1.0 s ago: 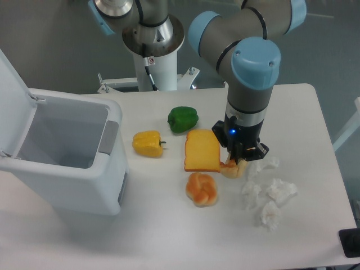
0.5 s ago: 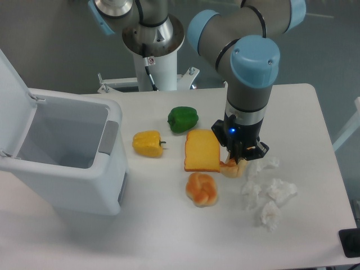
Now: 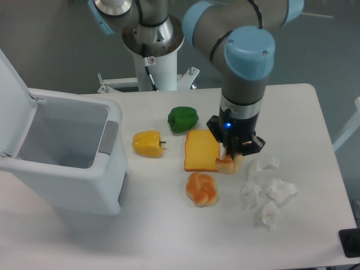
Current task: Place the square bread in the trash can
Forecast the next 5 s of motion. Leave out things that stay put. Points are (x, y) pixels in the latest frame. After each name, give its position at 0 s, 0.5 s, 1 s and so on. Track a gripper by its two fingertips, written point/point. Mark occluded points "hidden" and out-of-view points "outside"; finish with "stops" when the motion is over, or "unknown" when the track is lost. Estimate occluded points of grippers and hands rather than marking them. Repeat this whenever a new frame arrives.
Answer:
small golden square bread piece: (230, 163) (192, 156) (136, 137) (97, 130) (79, 137) (73, 142) (73, 143) (78, 143) (82, 143) (85, 142) hidden
gripper: (234, 156)/(230, 153) (197, 148)/(193, 147) (134, 125)/(129, 123) (92, 125)/(86, 123) (77, 133)/(56, 123) (78, 139)/(41, 120) (75, 140)/(39, 121) (85, 142)/(49, 124) (96, 143)/(58, 125) (91, 139)/(53, 122) (84, 138)/(47, 120)

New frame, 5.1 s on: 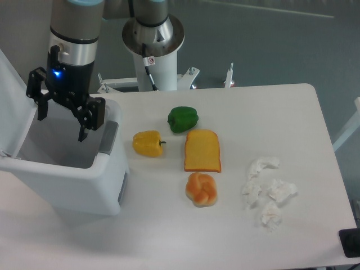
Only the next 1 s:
gripper: (81, 137)/(44, 118) (139, 141)/(98, 125) (221, 143)/(183, 130)

